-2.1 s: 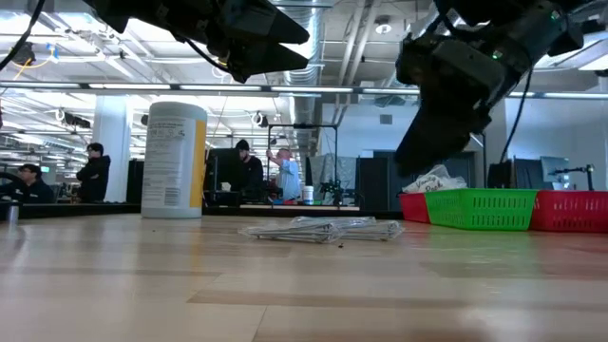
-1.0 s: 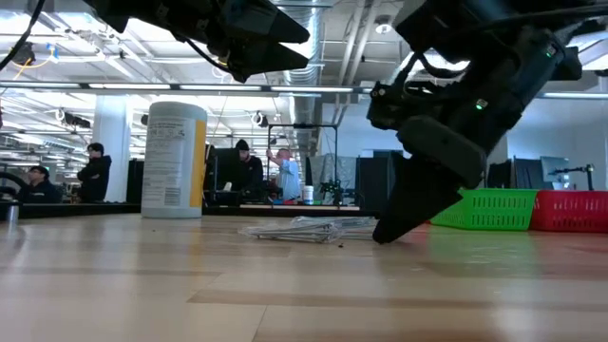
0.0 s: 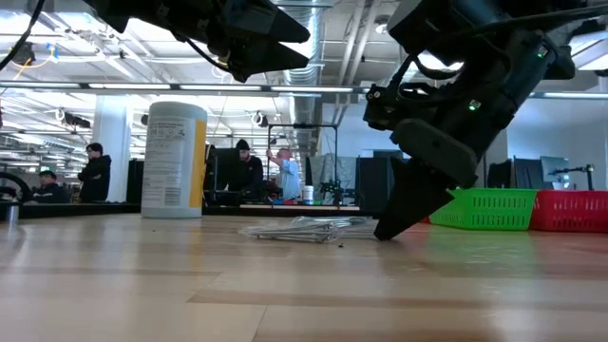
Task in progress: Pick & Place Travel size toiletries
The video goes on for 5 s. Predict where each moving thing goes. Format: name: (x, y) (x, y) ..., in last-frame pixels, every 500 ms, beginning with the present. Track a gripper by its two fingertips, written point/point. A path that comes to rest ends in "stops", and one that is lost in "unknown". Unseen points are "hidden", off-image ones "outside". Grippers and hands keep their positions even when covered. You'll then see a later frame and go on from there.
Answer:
clear packet of cotton swabs: (357, 228) (388, 203) (418, 178) (448, 158) (467, 168) (465, 182) (472, 199) (472, 209) (472, 213) stops
clear packet of cotton swabs: (289, 232) (283, 232) (278, 233) stops
robot's left gripper: (307, 61)/(308, 38) (307, 61)/(308, 38) (307, 61)/(308, 39) (307, 61)/(308, 38) (307, 61)/(308, 38) (307, 61)/(308, 38) (308, 61)/(308, 39) (308, 61)/(309, 38) (308, 61)/(309, 38) (296, 81)/(290, 60) (299, 137)/(291, 129)
robot's right gripper: (381, 241)/(384, 239) (396, 226)/(397, 225) (420, 165)/(421, 165) (467, 158)/(470, 157) (489, 171)/(492, 169) (484, 183)/(488, 181) (477, 187)/(481, 187) (473, 196)/(479, 194) (470, 191)/(477, 190) (447, 172)/(457, 169) (412, 144)/(421, 144)

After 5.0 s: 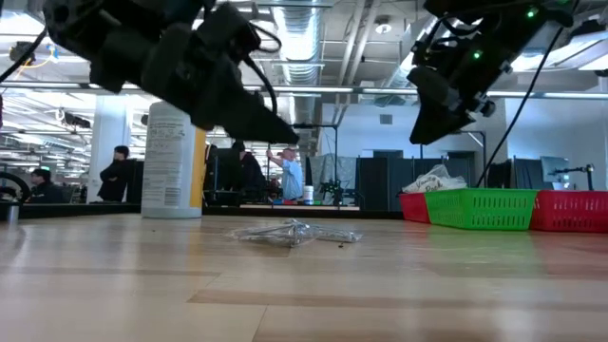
clear packet of cotton swabs: (322, 233) (322, 233) (322, 233) (323, 232) (327, 207) (331, 151) (335, 95) (334, 83) (333, 83) (332, 86) (330, 91)
robot's left gripper: (299, 137)/(291, 129) (306, 182)/(301, 181) (312, 219)/(306, 220) (308, 239)/(303, 242) (305, 233)/(304, 234) (323, 166)/(322, 165) (327, 97)/(327, 95) (326, 88)/(326, 85) (327, 81)/(327, 78) stops
robot's right gripper: (412, 144)/(421, 144) (411, 141)/(419, 142) (411, 141)/(419, 142) (411, 141)/(419, 142) (407, 138)/(415, 140) (388, 112)/(394, 116) (367, 59)/(369, 69) (348, 66)/(349, 75) (339, 86)/(341, 93) (336, 85)/(337, 90) (336, 87)/(337, 89)

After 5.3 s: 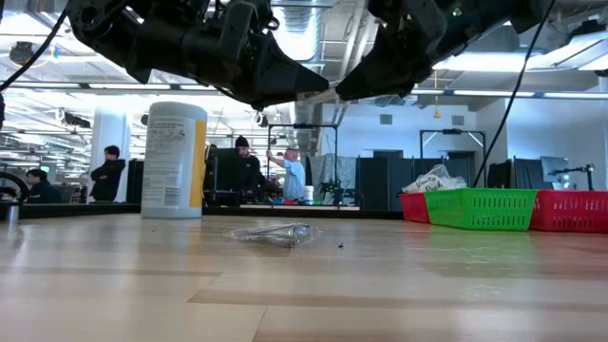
clear packet of cotton swabs: (330, 94) (367, 103) (425, 137) (466, 150) (475, 161) (484, 171) (481, 173) (476, 178) (478, 210) stops
robot's left gripper: (325, 90)/(326, 84) (304, 83)/(304, 74) (296, 79)/(293, 67) (295, 77)/(292, 65) (295, 77)/(292, 65) (296, 77)/(292, 65) (296, 77)/(293, 64) (296, 77)/(293, 64) (296, 76)/(293, 64) (294, 70)/(287, 56) (268, 91)/(251, 80)
robot's right gripper: (338, 93)/(338, 95) (371, 105)/(372, 106) (435, 141)/(438, 141) (472, 148)/(475, 147) (486, 167)/(490, 166) (489, 170)/(493, 169) (485, 172)/(493, 170) (473, 172)/(480, 170) (465, 168)/(476, 165) (444, 129)/(460, 130) (410, 76)/(419, 84)

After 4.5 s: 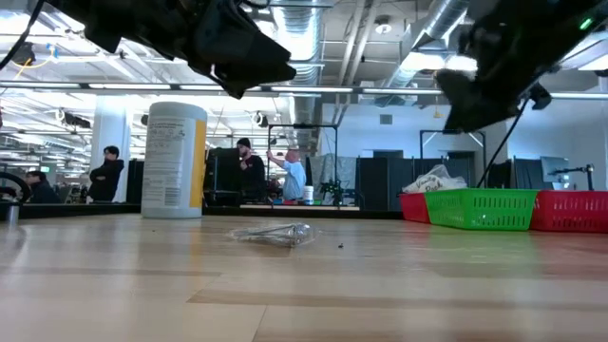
clear packet of cotton swabs: (274, 234) (274, 234) (274, 234) (274, 234) (274, 234) (277, 233) (293, 211) (312, 175) (327, 103) (341, 80) (345, 67)
robot's left gripper: (295, 72)/(289, 59) (271, 86)/(256, 74) (250, 142)/(231, 137) (260, 199)/(241, 203) (272, 227)/(254, 236) (279, 234)/(263, 241) (270, 250)/(269, 251) (299, 187)/(299, 187) (320, 112)/(320, 112) (333, 87)/(333, 87) (336, 79)/(336, 79)
robot's right gripper: (447, 133)/(463, 132) (411, 79)/(420, 87) (406, 74)/(414, 81) (406, 74)/(414, 81) (406, 74)/(413, 80) (407, 75)/(414, 81) (407, 76)/(414, 82) (391, 84)/(396, 89) (379, 77)/(383, 84) (372, 58)/(375, 67) (368, 49)/(371, 59)

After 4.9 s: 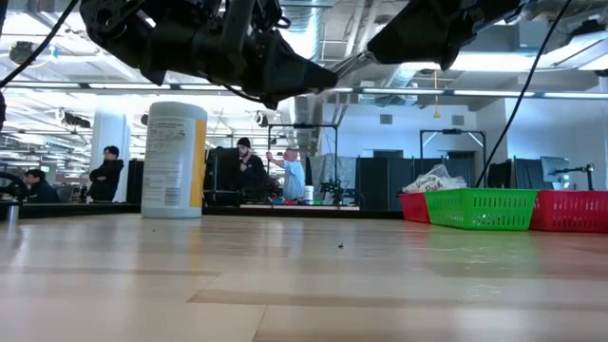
clear packet of cotton swabs: (344, 69) (349, 51) (352, 47) (351, 48) (355, 53) (364, 60) (410, 99) (455, 152) (467, 172) (469, 177) (470, 182)
robot's left gripper: (335, 81)/(335, 81) (342, 61)/(342, 60) (346, 60)/(346, 59) (346, 55)/(346, 55) (347, 53)/(347, 52) (341, 69)/(341, 60) (276, 82)/(272, 68) (255, 83)/(249, 69) stops
robot's right gripper: (369, 52)/(372, 61) (367, 46)/(370, 56) (365, 40)/(367, 51) (344, 51)/(345, 56) (346, 42)/(347, 44) (353, 56)/(353, 57) (411, 99)/(412, 99) (462, 155)/(464, 155) (465, 174)/(467, 174) (455, 176)/(461, 176) (452, 174)/(461, 175)

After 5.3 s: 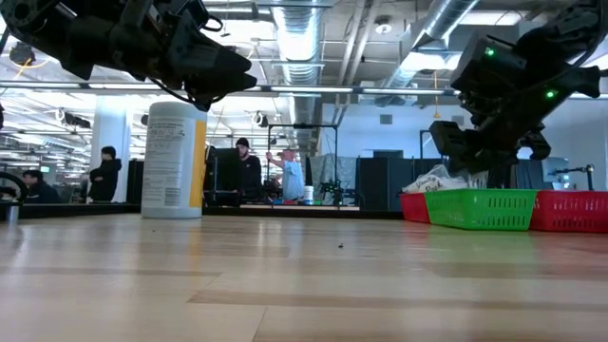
clear packet of cotton swabs: (474, 185) (475, 204) stops
robot's left gripper: (256, 80)/(250, 66) (251, 57)/(242, 41) (192, 41)/(179, 23) (171, 54)/(158, 38) (158, 53)/(145, 37) (153, 58)/(140, 43) (153, 55)/(140, 40) (157, 58)/(146, 43) stops
robot's right gripper: (450, 172)/(466, 173) (440, 145)/(458, 145) (444, 108)/(456, 110) (466, 83)/(476, 85) (487, 67)/(494, 71) (497, 80)/(502, 86) (503, 96)/(509, 102) (506, 85)/(511, 88) (509, 22)/(509, 22) outside outside

